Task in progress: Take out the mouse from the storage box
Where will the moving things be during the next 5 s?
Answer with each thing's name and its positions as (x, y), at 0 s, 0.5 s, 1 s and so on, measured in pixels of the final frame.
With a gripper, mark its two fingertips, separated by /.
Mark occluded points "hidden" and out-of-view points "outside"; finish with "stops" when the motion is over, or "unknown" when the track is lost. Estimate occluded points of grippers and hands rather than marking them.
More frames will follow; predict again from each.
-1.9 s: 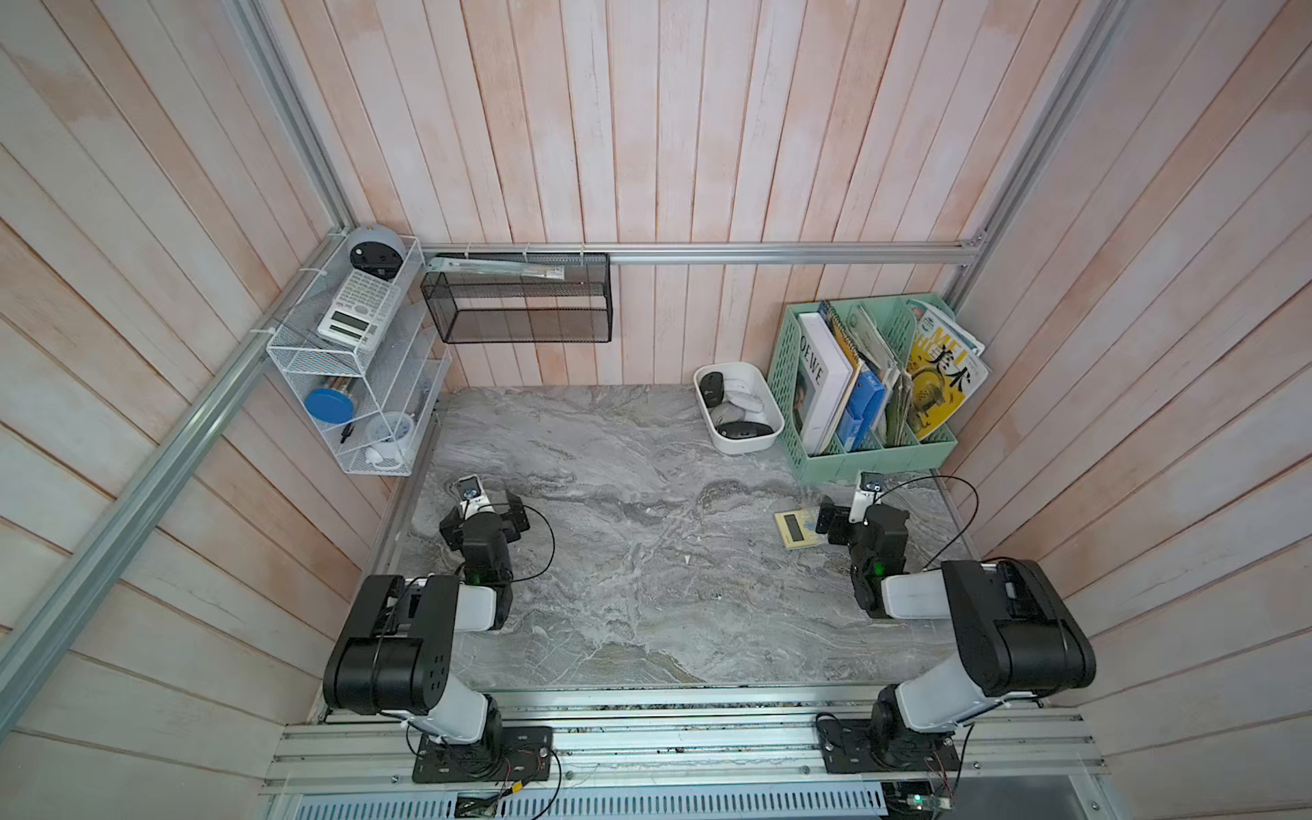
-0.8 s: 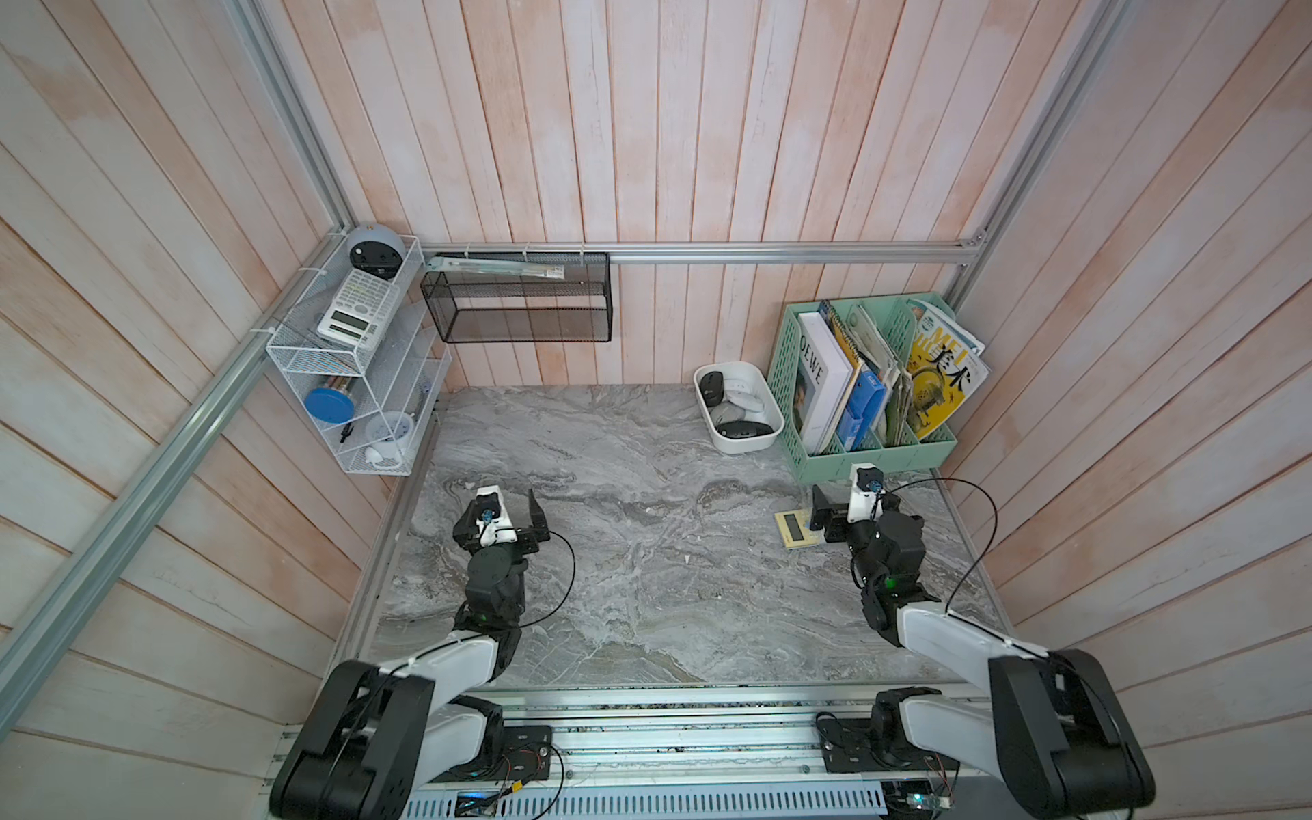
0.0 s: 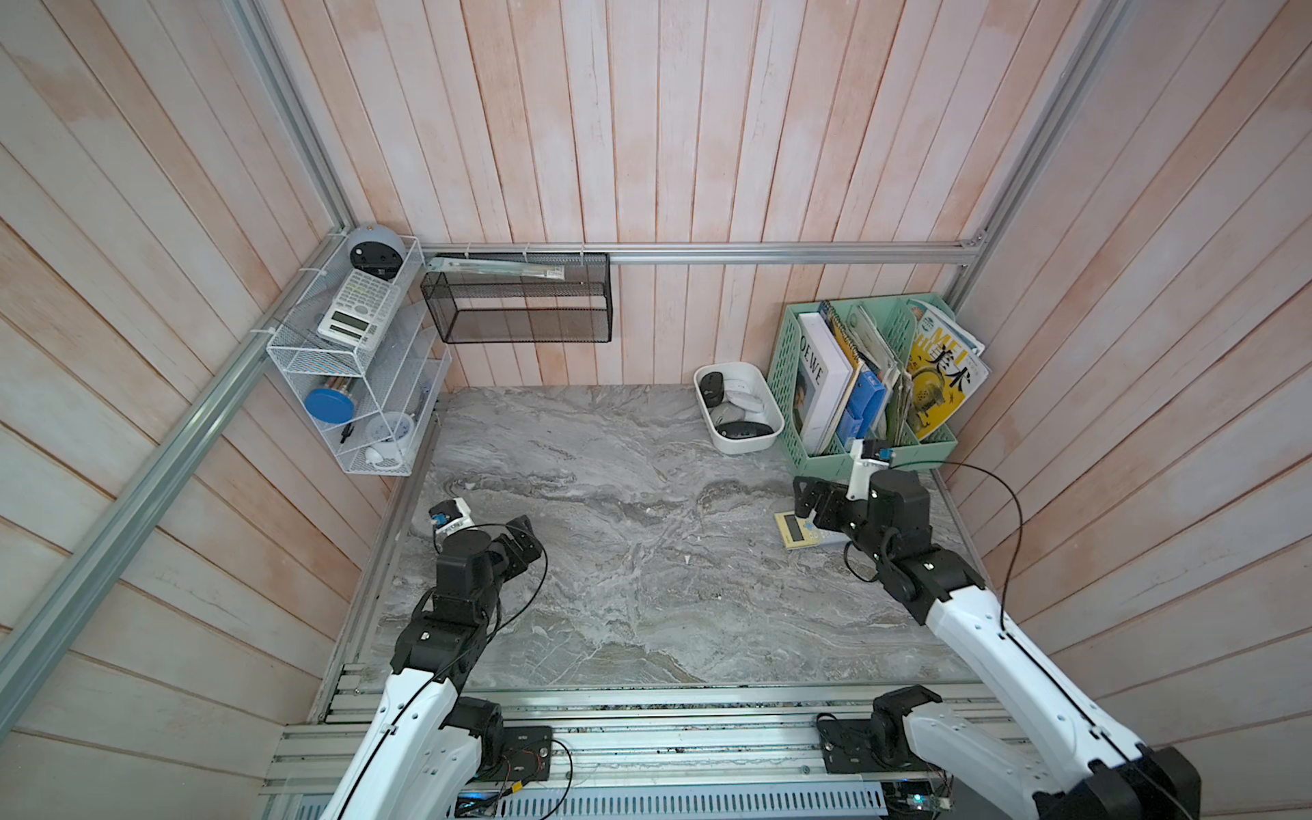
white storage box: (738, 406) (738, 406) (738, 406) (738, 406) (737, 406) (732, 410) (719, 428) (702, 479) (704, 517) (708, 525) (709, 527)
white mouse: (742, 400) (742, 400) hidden hidden hidden hidden hidden hidden (706, 504) stops
black mouse: (744, 428) (744, 428) hidden hidden hidden hidden hidden hidden hidden (726, 556) (726, 556)
black mouse: (711, 387) (711, 387) (711, 387) (711, 387) hidden hidden hidden hidden (669, 502) stops
grey mouse: (728, 414) (728, 414) hidden hidden hidden hidden hidden hidden hidden (697, 539) (697, 539)
white mouse: (736, 385) (736, 385) hidden hidden hidden hidden hidden hidden (694, 489) stops
robot's left gripper: (480, 546)/(526, 519) (488, 554)/(534, 530) (489, 555)/(535, 531) (490, 555)/(537, 531) (491, 555)/(537, 530) (491, 554)/(537, 530) (489, 552)/(535, 528) (490, 554)/(536, 530) (536, 535)/(585, 520) (607, 504)/(647, 506) (633, 499)/(660, 502)
robot's right gripper: (796, 480)/(843, 489) (729, 430)/(771, 433) (700, 418)/(730, 417) (696, 421)/(719, 419) (701, 430)/(713, 429) (699, 433)/(704, 432) (686, 457)/(690, 455) (683, 529)/(687, 526) (690, 571)/(706, 560) (753, 556)/(783, 551) (759, 561)/(791, 558)

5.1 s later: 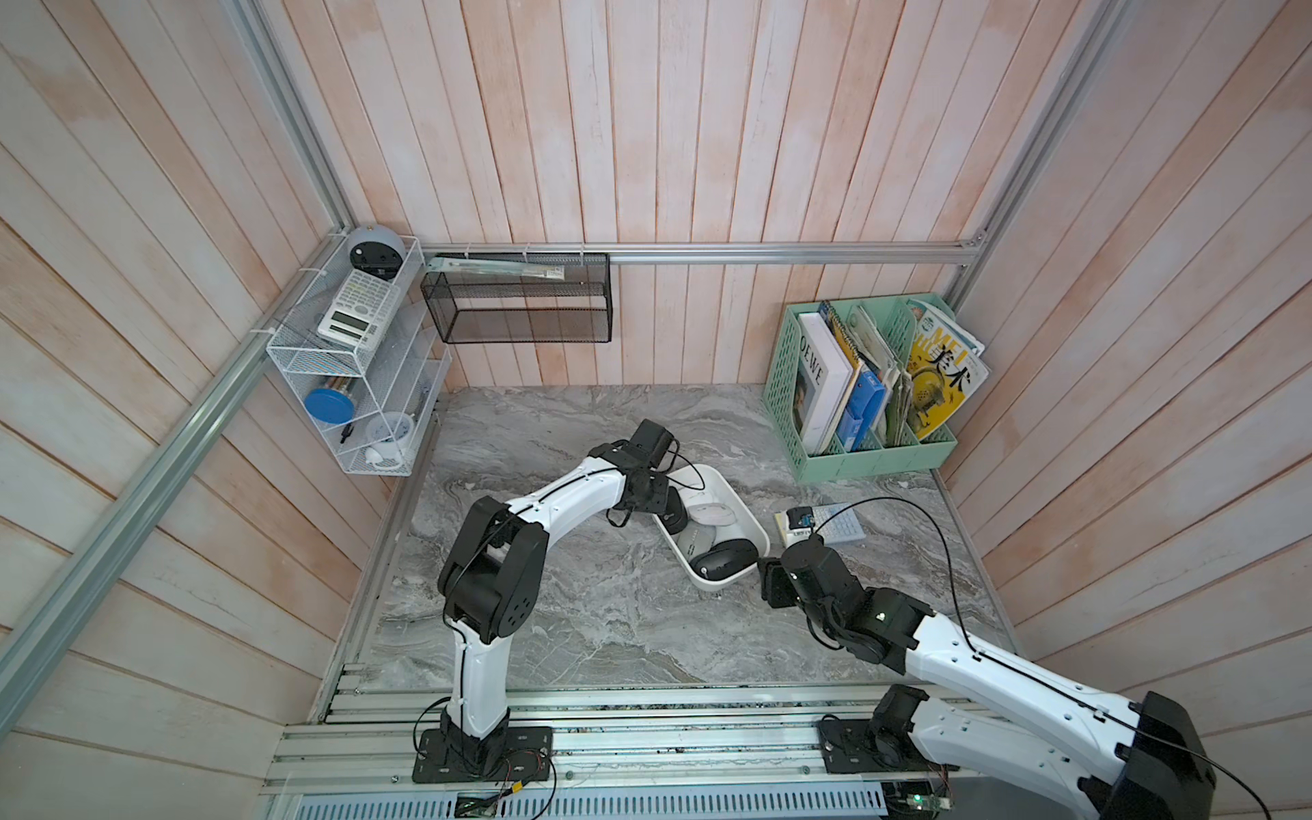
white mouse: (709, 512) (709, 512) (697, 512) (686, 509) (681, 507) (687, 510) (687, 509) (687, 508) hidden hidden hidden
black mouse: (726, 556) (726, 556) (728, 549) (723, 536) (725, 529) (734, 529) stops
black mouse: (670, 508) (670, 508) (658, 523) stops
small black mouse: (715, 560) (715, 560) (718, 553) (715, 536) (718, 525) stops
white mouse: (697, 496) (697, 496) (679, 498) hidden hidden (662, 510) stops
robot's left gripper: (635, 498)/(660, 501) (648, 490)/(658, 492) (633, 509)/(637, 509) (610, 526)/(613, 525) (627, 537)/(630, 535) (635, 544)/(651, 530) (563, 528)/(601, 507) (535, 543)/(584, 532) stops
robot's right gripper: (758, 560)/(791, 557) (758, 561)/(791, 557) (760, 559)/(797, 558) (756, 560)/(793, 561) (755, 560)/(792, 561) (754, 559)/(791, 560) (731, 517)/(773, 522) (676, 497)/(717, 506) (666, 507)/(705, 517) (672, 508)/(695, 514) (671, 509)/(687, 513)

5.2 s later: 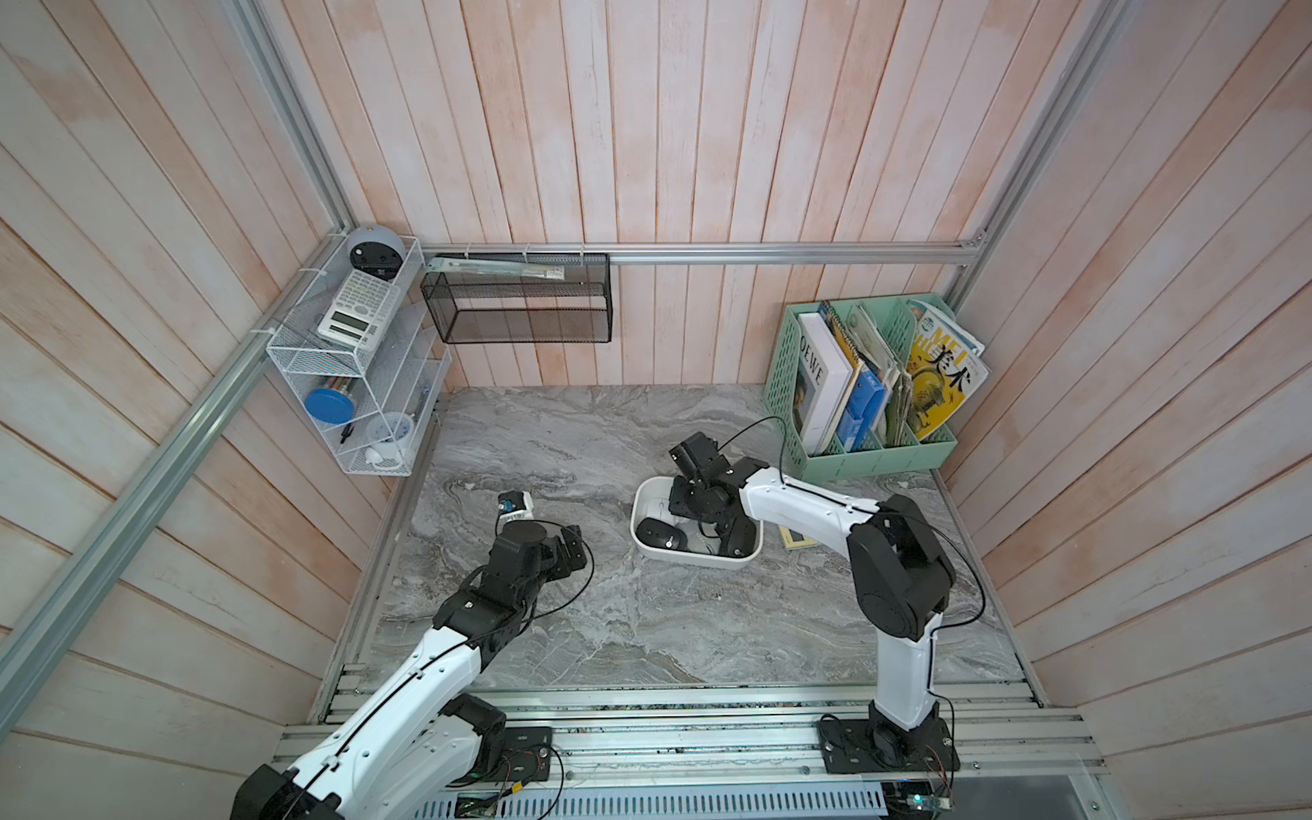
robot's left gripper: (529, 543)/(578, 530) (522, 541)/(573, 527) (514, 538)/(565, 523) (510, 542)/(561, 526) (508, 542)/(559, 525) (507, 542)/(558, 525) (508, 543)/(560, 527) (554, 542)/(604, 533) (666, 528)/(716, 538) (706, 531)/(747, 543) (722, 536)/(753, 545)
robot's right gripper: (674, 503)/(691, 507) (681, 506)/(698, 509) (666, 570)/(683, 569) (636, 599)/(653, 597) (624, 602)/(641, 601) (603, 596)/(626, 596) (613, 596)/(651, 595) (726, 531)/(773, 536) (810, 566)/(859, 579) stops

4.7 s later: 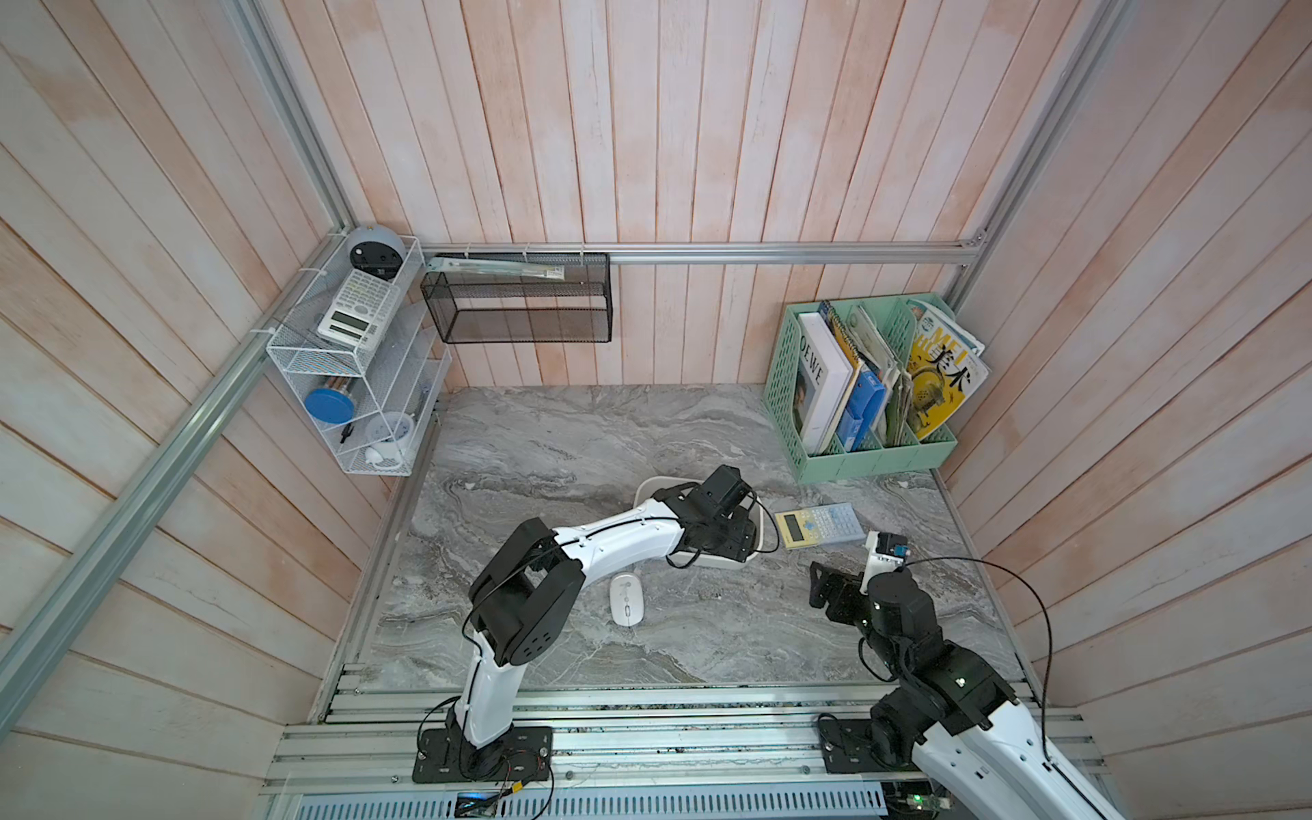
black mouse: (736, 529) (736, 529) (736, 529) (736, 529) (736, 529) (723, 512) (682, 499) (596, 509) (580, 541) (580, 552) (580, 558)
robot's left gripper: (712, 534)/(749, 545) (726, 536)/(754, 544) (737, 534)/(756, 539) (741, 533)/(756, 537) (737, 532)/(752, 534) (727, 498)/(743, 498) (683, 491)/(697, 488) (588, 503)/(600, 496) (577, 539)/(588, 531) (581, 551)/(593, 541) (544, 555)/(574, 534)

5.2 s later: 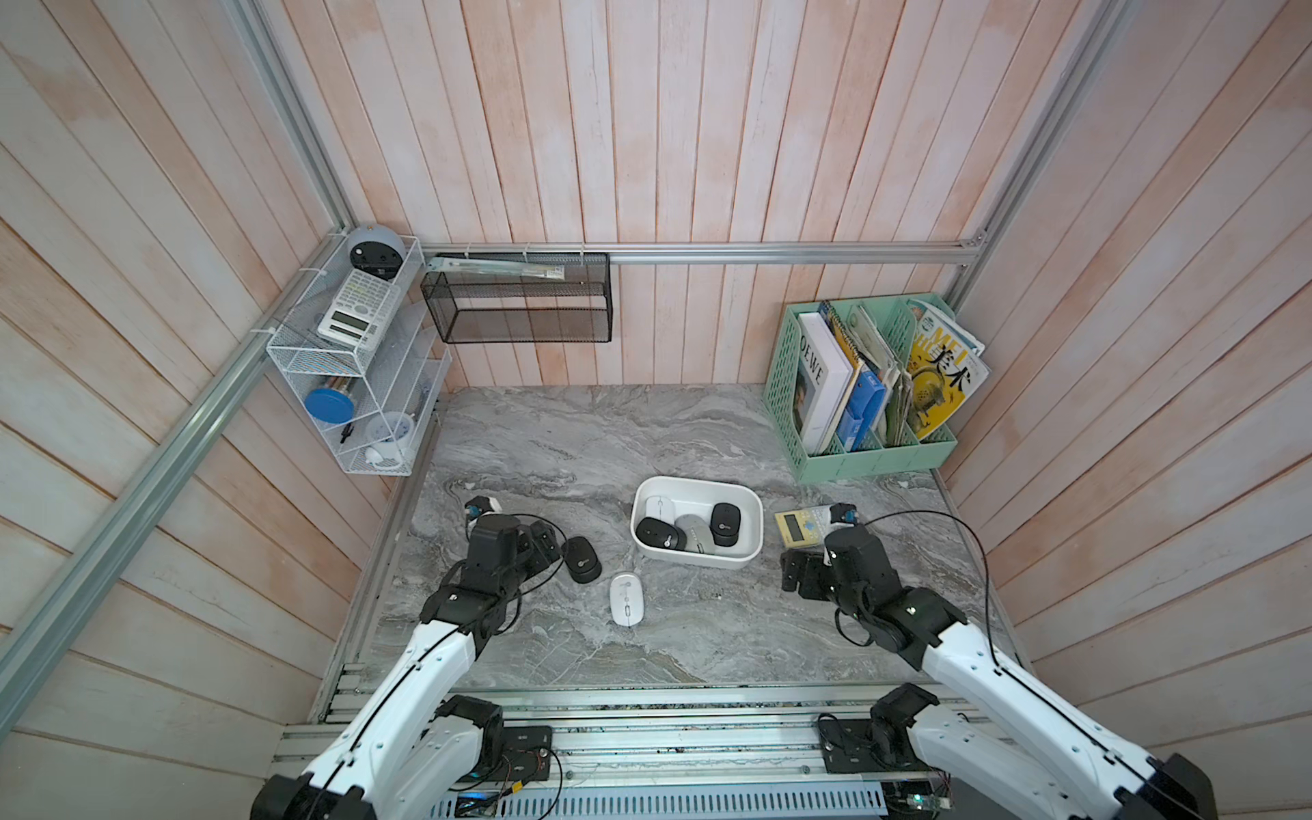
black mouse: (660, 533) (660, 533) (660, 533) (660, 533) (659, 531) (660, 529) (665, 524) (676, 532) (683, 570) (689, 607) (679, 618)
small black mouse: (726, 523) hidden (726, 523) (726, 527) (727, 536) (740, 545) (740, 545) (740, 545) hidden (740, 545) (740, 545)
robot's right gripper: (782, 557)/(830, 563) (681, 521)/(724, 511) (650, 529)/(687, 514) (645, 539)/(675, 525) (643, 537)/(664, 527) (644, 534)/(657, 528) (649, 523)/(662, 517) (657, 521)/(670, 515) (668, 569)/(682, 561) (676, 608)/(690, 601) (662, 610)/(676, 605)

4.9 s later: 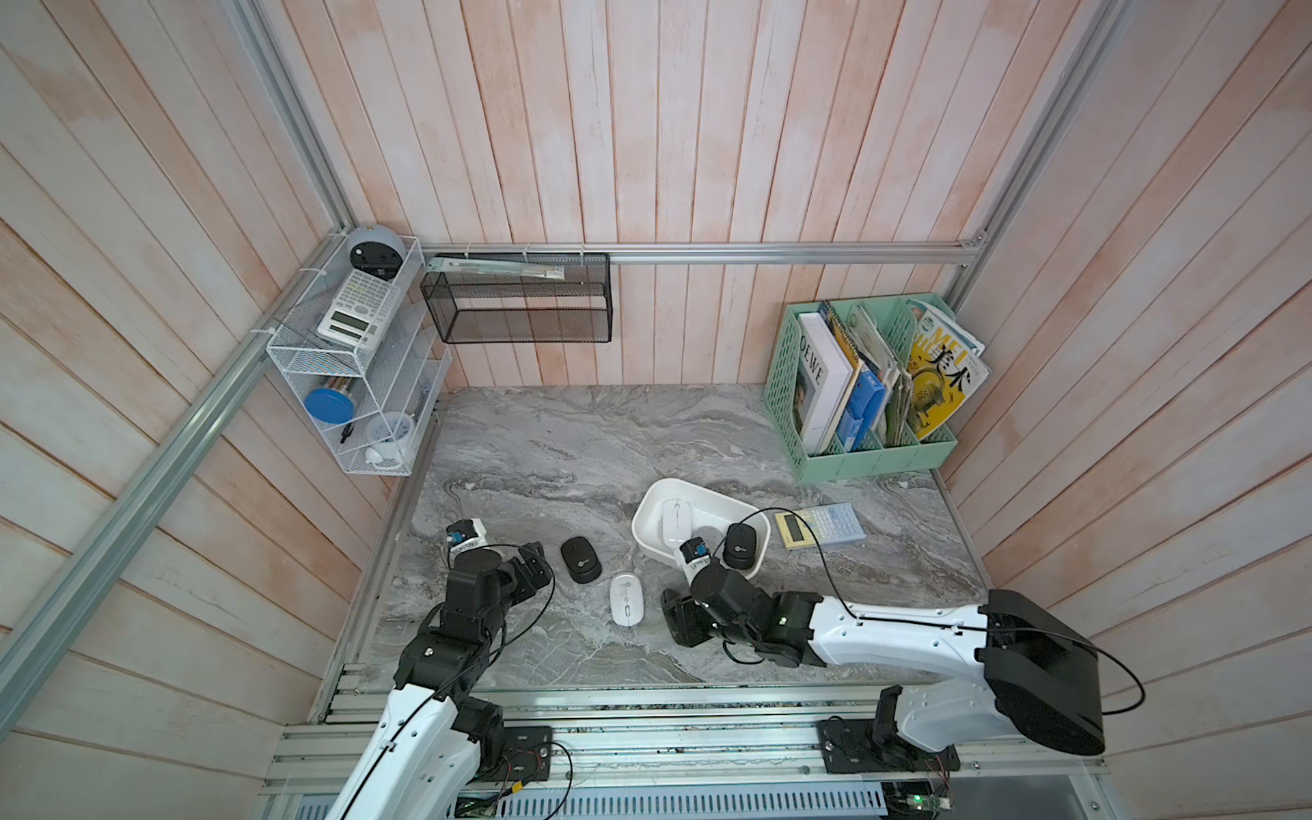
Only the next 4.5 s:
robot's left gripper: (493, 569)/(540, 546) (493, 569)/(540, 546) (493, 569)/(540, 546) (493, 568)/(540, 545) (511, 572)/(558, 552) (596, 533)/(649, 529) (652, 513)/(698, 520) (662, 515)/(701, 522) stops
robot's right gripper: (665, 609)/(678, 604) (656, 616)/(670, 612) (654, 617)/(672, 614) (673, 597)/(707, 593) (757, 550)/(802, 552) (789, 576)/(836, 577) stops

